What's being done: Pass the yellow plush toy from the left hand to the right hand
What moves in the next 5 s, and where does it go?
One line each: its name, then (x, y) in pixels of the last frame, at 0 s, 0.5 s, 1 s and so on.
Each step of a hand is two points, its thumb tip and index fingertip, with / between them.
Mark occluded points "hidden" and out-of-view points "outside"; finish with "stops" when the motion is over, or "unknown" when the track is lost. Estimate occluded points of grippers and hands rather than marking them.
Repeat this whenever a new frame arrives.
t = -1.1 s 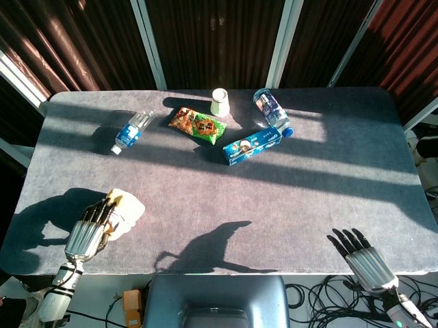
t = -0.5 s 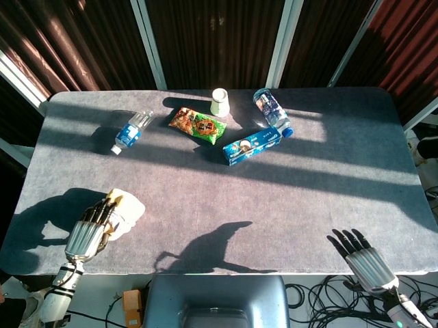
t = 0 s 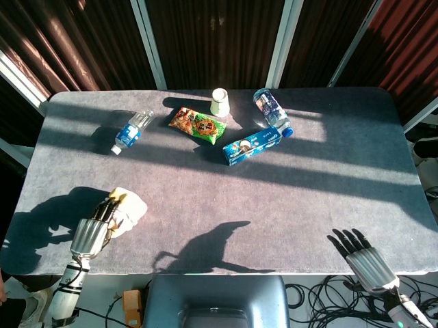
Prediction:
yellow plush toy: (122, 213) (153, 209) (195, 208) (221, 214) (233, 222) (225, 222) (221, 231) (226, 235) (222, 232) (217, 232) (242, 208)
left robot hand: (116, 227)/(120, 201) (153, 225)/(158, 205) (198, 222)/(201, 208) (225, 228)/(228, 214) (237, 237)/(243, 215) (215, 236)/(226, 203) (156, 235)/(164, 199) (102, 241)/(102, 201) (86, 242)/(83, 202) stops
right robot hand: (344, 282)/(327, 236) (344, 281)/(328, 235) (344, 283)/(327, 236) (345, 284)/(327, 237) (345, 282)/(328, 236) (344, 280)/(327, 234) (335, 277)/(318, 232) (292, 264)/(276, 220) (254, 253)/(237, 213) (230, 248)/(211, 213) (246, 223)/(234, 190)

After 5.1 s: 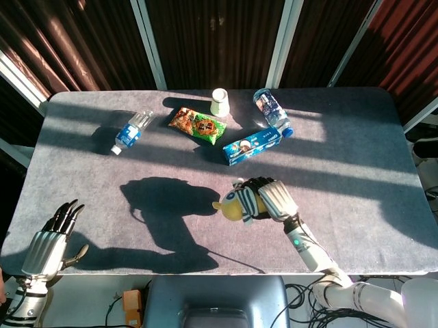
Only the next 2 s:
yellow plush toy: (248, 202) (307, 185) (317, 191) stops
left robot hand: (88, 245)/(84, 204) (89, 246)/(88, 206) (92, 247)/(92, 208) (90, 250)/(91, 210) (89, 251)/(91, 212)
right robot hand: (251, 217)/(242, 184) (306, 200)/(303, 169) (312, 214)/(309, 172) (344, 243)/(348, 197) (352, 256)/(354, 210)

